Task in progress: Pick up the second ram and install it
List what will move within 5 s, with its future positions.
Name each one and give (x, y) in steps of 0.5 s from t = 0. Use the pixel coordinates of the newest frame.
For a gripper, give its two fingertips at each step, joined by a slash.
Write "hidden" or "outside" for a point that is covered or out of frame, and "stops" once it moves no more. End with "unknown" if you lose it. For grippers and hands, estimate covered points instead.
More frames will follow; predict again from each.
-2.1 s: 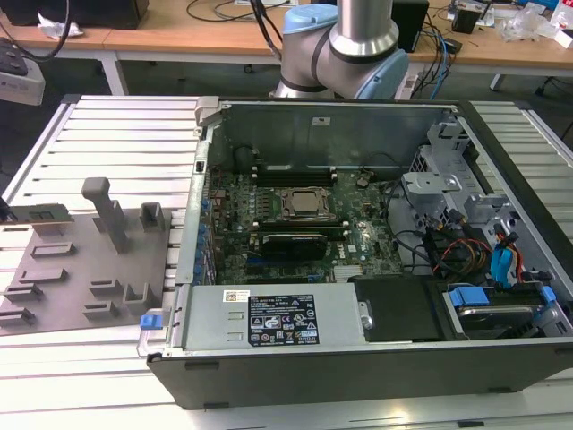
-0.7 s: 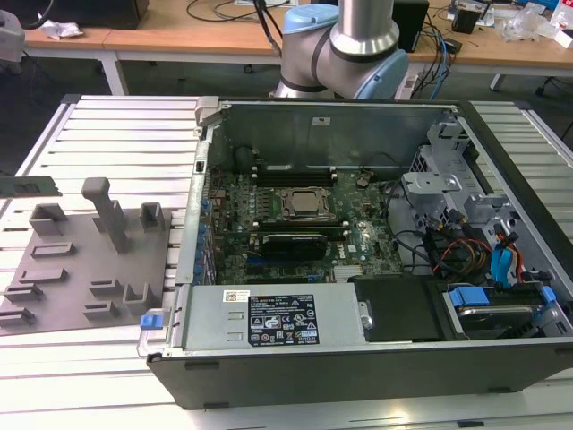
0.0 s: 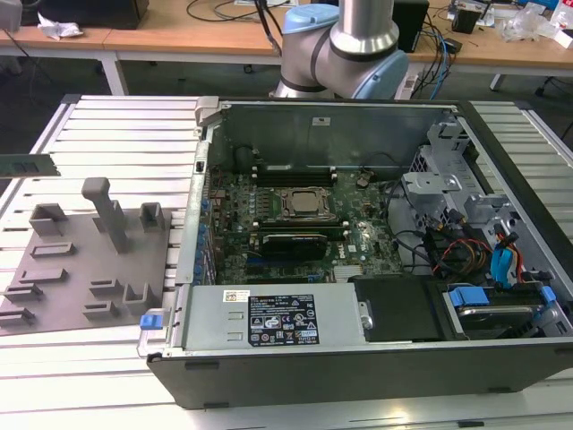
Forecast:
green RAM stick: (0, 166) (0, 152) (0, 139) (0, 129) (0, 119) (12, 117) (26, 116) (41, 116) (56, 115) (73, 117) (95, 123)
gripper: outside outside outside outside outside outside outside outside (28, 113)/(27, 116) (57, 125)/(56, 127) (93, 136)/(92, 139)

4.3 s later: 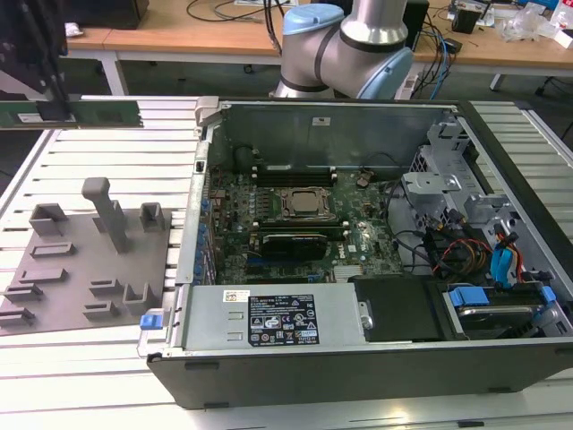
green RAM stick: (64, 115) (87, 121) (109, 127) (131, 133) (150, 136) (168, 136) (185, 137) (202, 138) (218, 137) (233, 137) (247, 136)
gripper: (48, 121)/(46, 124) (78, 133)/(77, 136) (111, 139)/(110, 142) (123, 141)/(123, 144) (142, 143)/(141, 146) (159, 144)/(159, 147) (174, 144)/(173, 147) (190, 144)/(190, 146) (202, 143)/(202, 146) (217, 143)/(217, 146) (237, 142)/(237, 145)

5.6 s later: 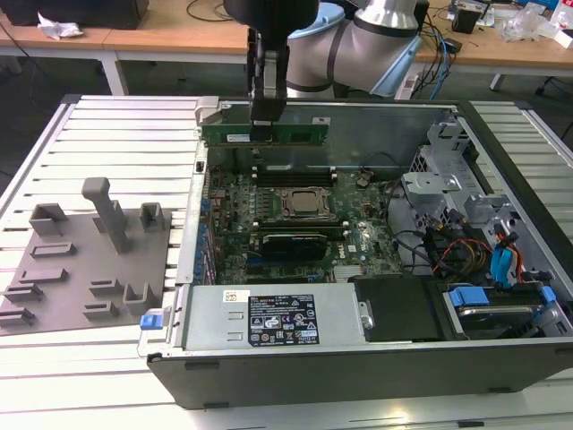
green RAM stick: (265, 135) (273, 136) (282, 138) (289, 142) (296, 146) (301, 150) (306, 154) (311, 158) (316, 160) (321, 163) (326, 166)
gripper: (250, 141)/(250, 143) (259, 141)/(259, 144) (267, 143)/(267, 145) (276, 146)/(276, 149) (281, 150)/(281, 152) (287, 155)/(287, 158) (291, 158)/(291, 160) (296, 161)/(296, 164) (302, 165)/(302, 167) (307, 168)/(308, 170) (312, 170)/(312, 173)

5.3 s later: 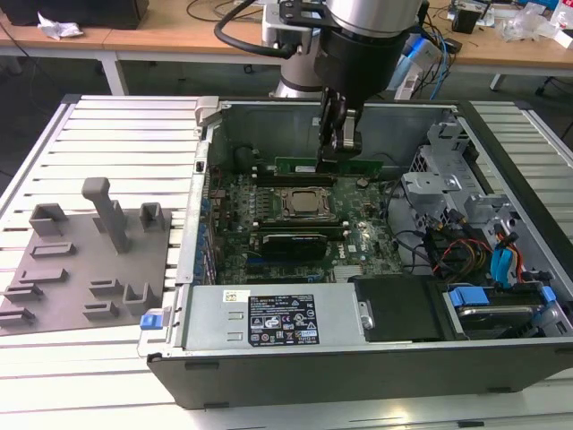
green RAM stick: (329, 168) (331, 168) (333, 168) (335, 169) (337, 169) (337, 169) (336, 171) (335, 174) (334, 178) (333, 183) (332, 187)
gripper: (314, 172)/(314, 174) (319, 174)/(319, 177) (323, 176)/(323, 179) (322, 173)/(322, 175) (322, 173)/(322, 176) (322, 173)/(322, 176) (322, 174)/(322, 177) (321, 177)/(321, 180) (320, 181)/(321, 183) (319, 187)/(320, 190) (319, 191)/(319, 194)

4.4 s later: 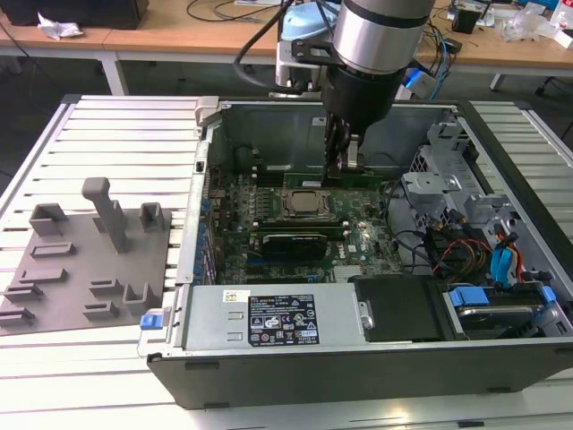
green RAM stick: (333, 182) (332, 186) (332, 189) (331, 192) (331, 195) (330, 197) (330, 200) (328, 203) (324, 205) (316, 207) (312, 209)
gripper: (320, 186)/(320, 188) (319, 191)/(319, 193) (318, 193)/(319, 195) (318, 195)/(318, 197) (317, 198)/(318, 201) (317, 201)/(317, 203) (316, 203)/(317, 206) (315, 206)/(315, 208) (310, 209)/(310, 211) (302, 209)/(303, 211) (298, 209)/(298, 211)

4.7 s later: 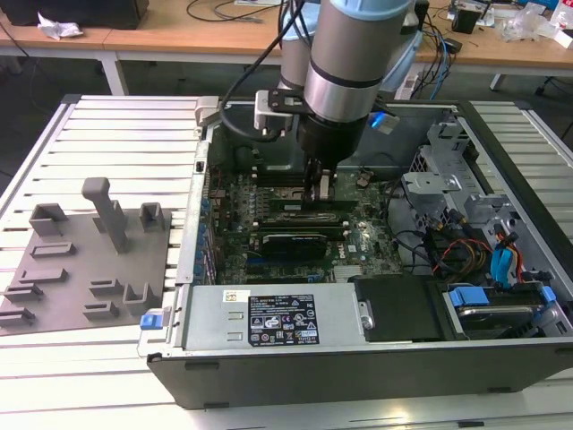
green RAM stick: (313, 207) (311, 210) (308, 213) (306, 216) (304, 219) stops
gripper: (300, 209)/(300, 211) (297, 209)/(297, 211) (295, 213)/(295, 215) (292, 218)/(292, 220) stops

